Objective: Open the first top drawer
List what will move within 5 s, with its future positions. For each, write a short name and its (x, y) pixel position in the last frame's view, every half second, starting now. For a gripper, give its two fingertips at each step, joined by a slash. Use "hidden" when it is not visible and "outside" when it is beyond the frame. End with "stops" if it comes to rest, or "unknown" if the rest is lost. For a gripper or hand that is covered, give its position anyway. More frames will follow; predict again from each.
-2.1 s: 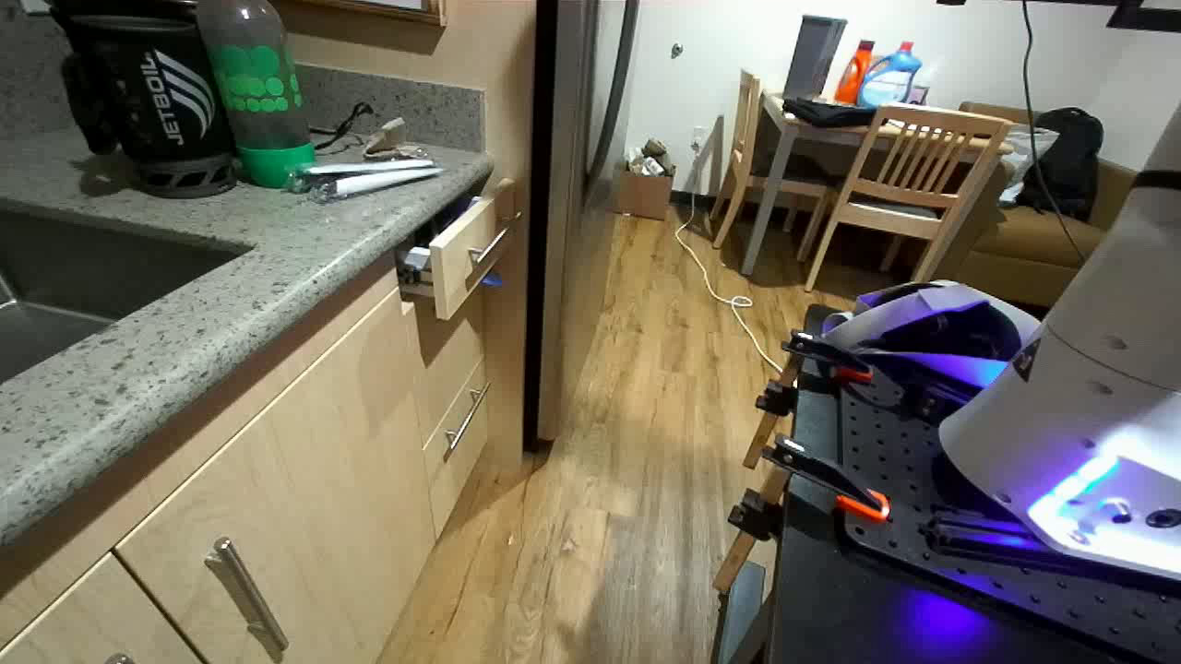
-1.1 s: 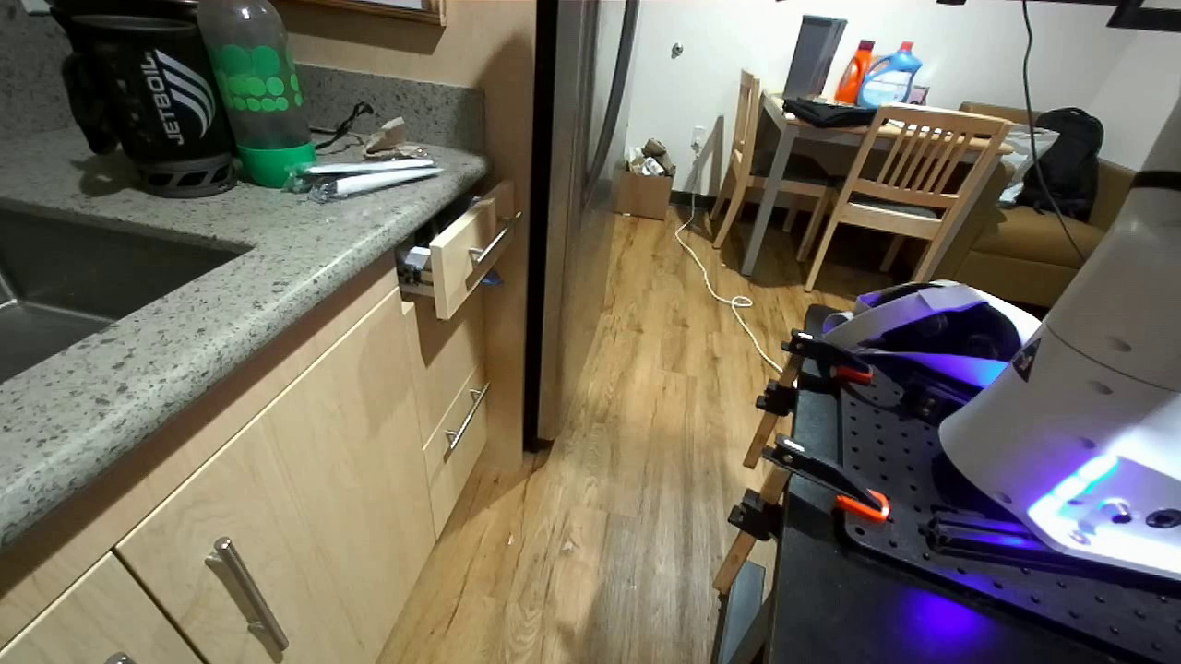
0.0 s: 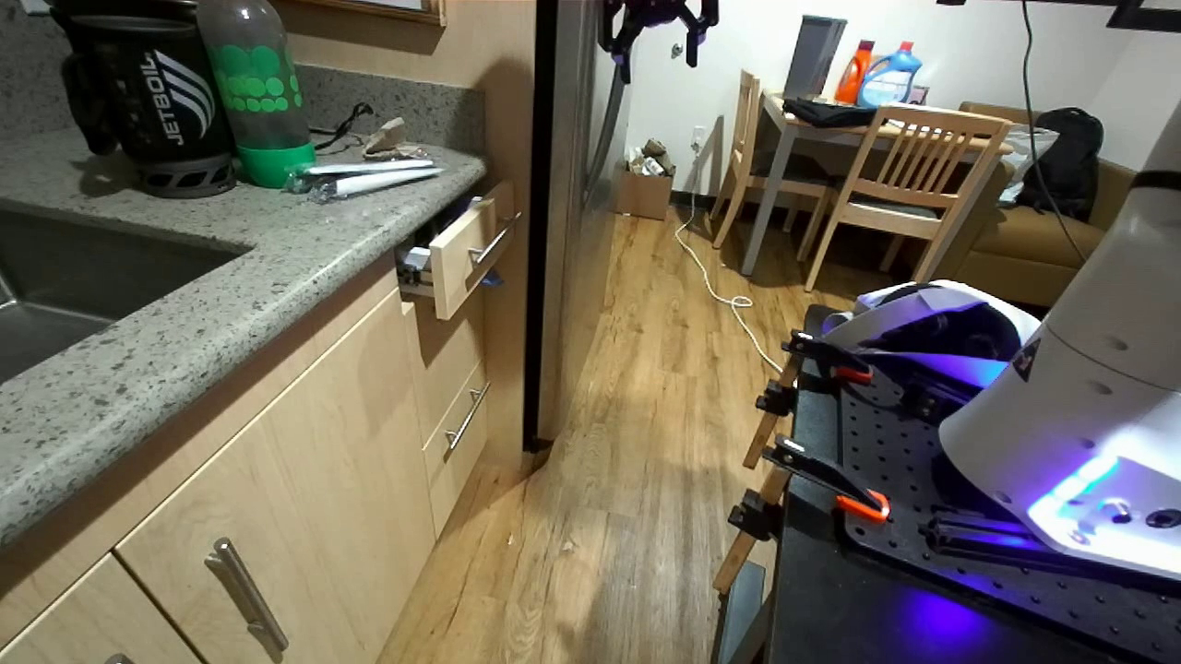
gripper: (686, 64)/(626, 79) (683, 66)/(622, 79) (630, 115)/(563, 109) (614, 166)/(556, 154) (610, 171)/(553, 159) (589, 186)/(535, 170) (555, 201)/(504, 179) (540, 204)/(490, 181) (532, 212)/(482, 189) (534, 216)/(484, 194) (521, 219)/(471, 197)

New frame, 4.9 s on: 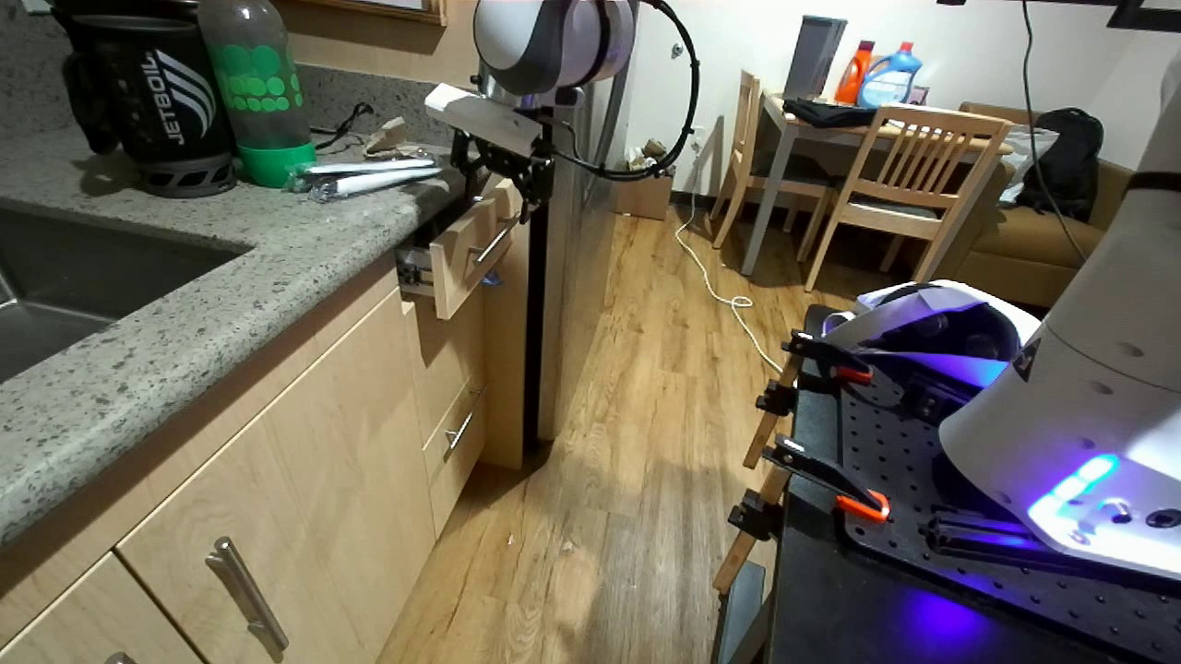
gripper: (523, 219)/(472, 197) (519, 223)/(469, 201) (519, 233)/(470, 212) (518, 231)/(469, 210) (520, 227)/(471, 205) (514, 221)/(466, 198) (511, 222)/(463, 200) (515, 225)/(467, 204) (518, 230)/(469, 210) (506, 231)/(481, 219) (504, 229)/(489, 223)

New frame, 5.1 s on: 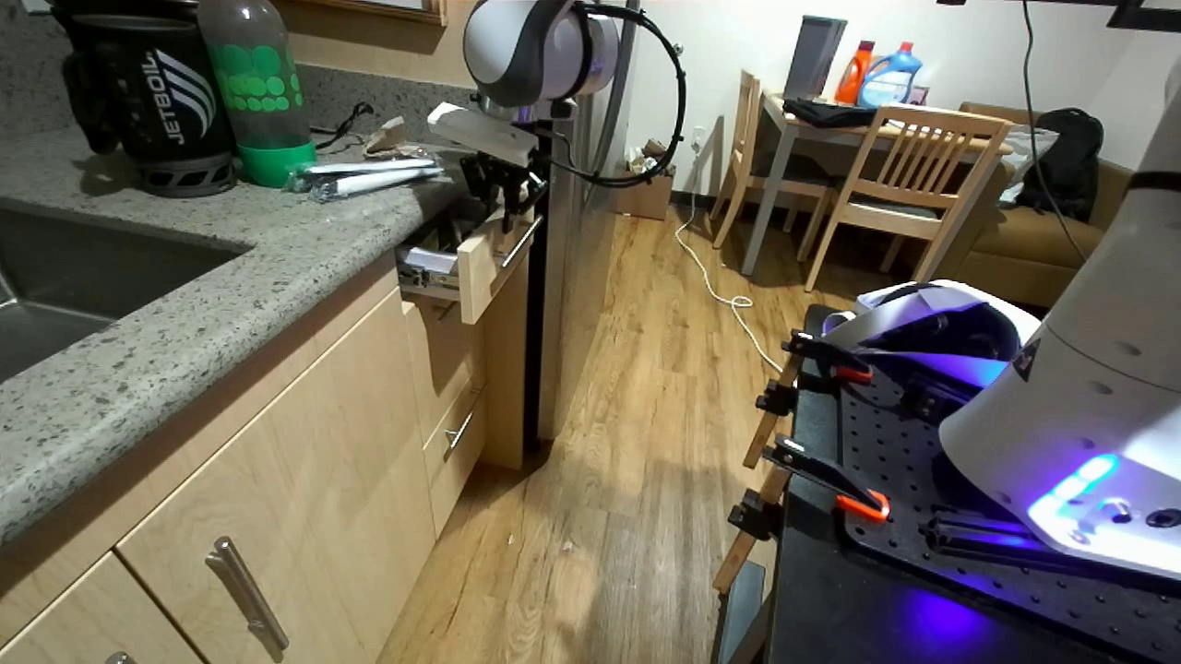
wooden drawer with metal handle: (467, 258) (479, 259) (491, 261) (502, 262) stops
gripper: (506, 229)/(492, 224) (537, 245)/(521, 241) (564, 250)/(548, 247) (580, 255)/(564, 252) (590, 256)/(564, 252) (603, 247)/(552, 240) (582, 210)/(528, 198) (549, 189)/(494, 177) (567, 200)/(513, 192) stops

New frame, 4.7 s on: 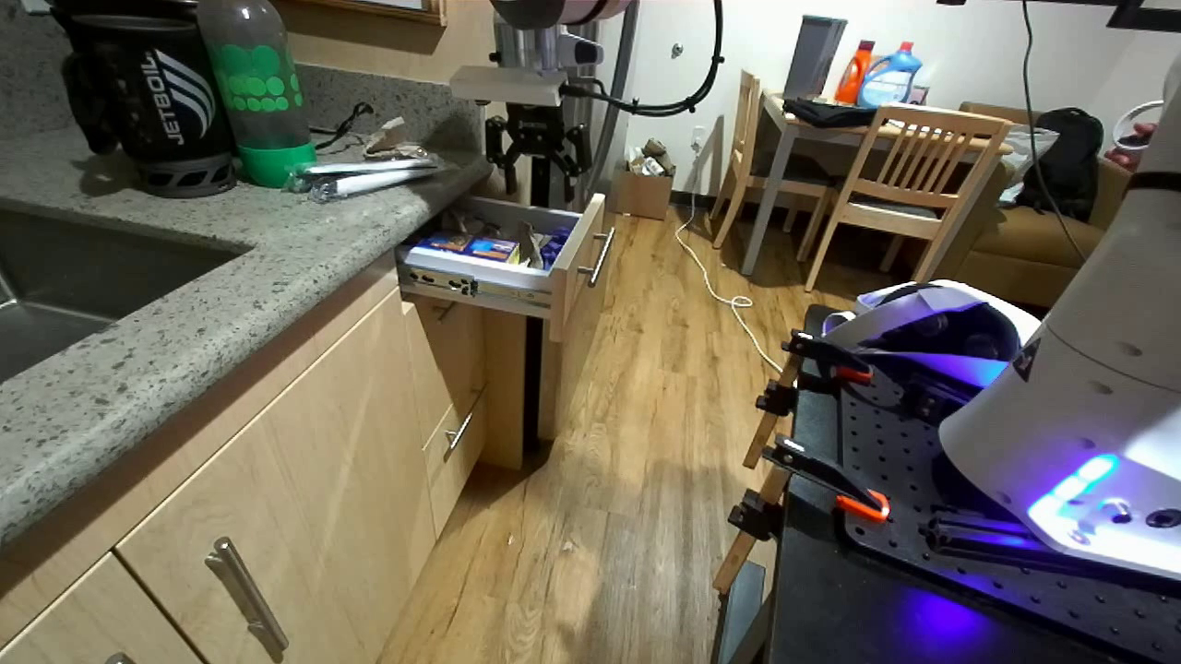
wooden drawer with metal handle: (506, 262) (506, 262) (506, 262) (506, 262) (506, 262) (509, 264) (514, 264) (519, 265) (525, 266) (530, 267) (537, 269)
gripper: (567, 200)/(513, 192) (571, 203)/(517, 196) (587, 224)/(534, 220) (600, 253)/(550, 252) (587, 262)/(561, 261) (591, 263)/(566, 261) (604, 265)/(579, 264) (619, 268)/(593, 267) (636, 271)/(610, 270) (646, 274)/(618, 272) (670, 279)/(617, 275)

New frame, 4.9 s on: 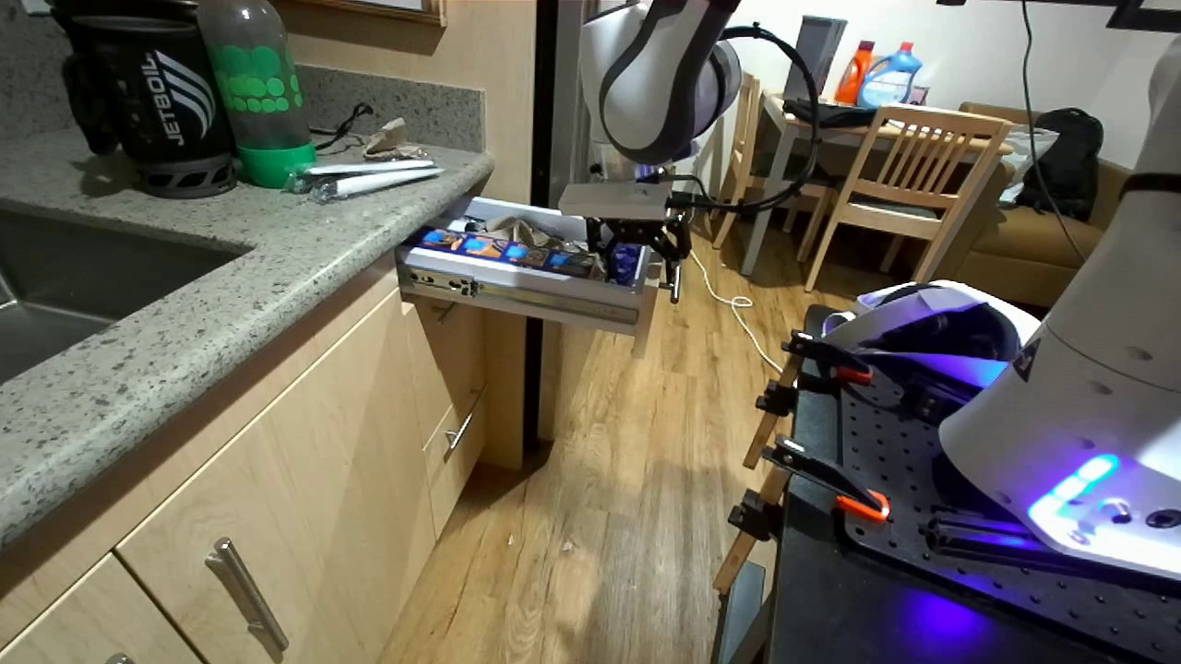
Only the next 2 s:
gripper: (667, 279)/(616, 275) (683, 276)/(629, 271) (707, 259)/(650, 248) (730, 231)/(672, 212) (728, 209)/(671, 184)

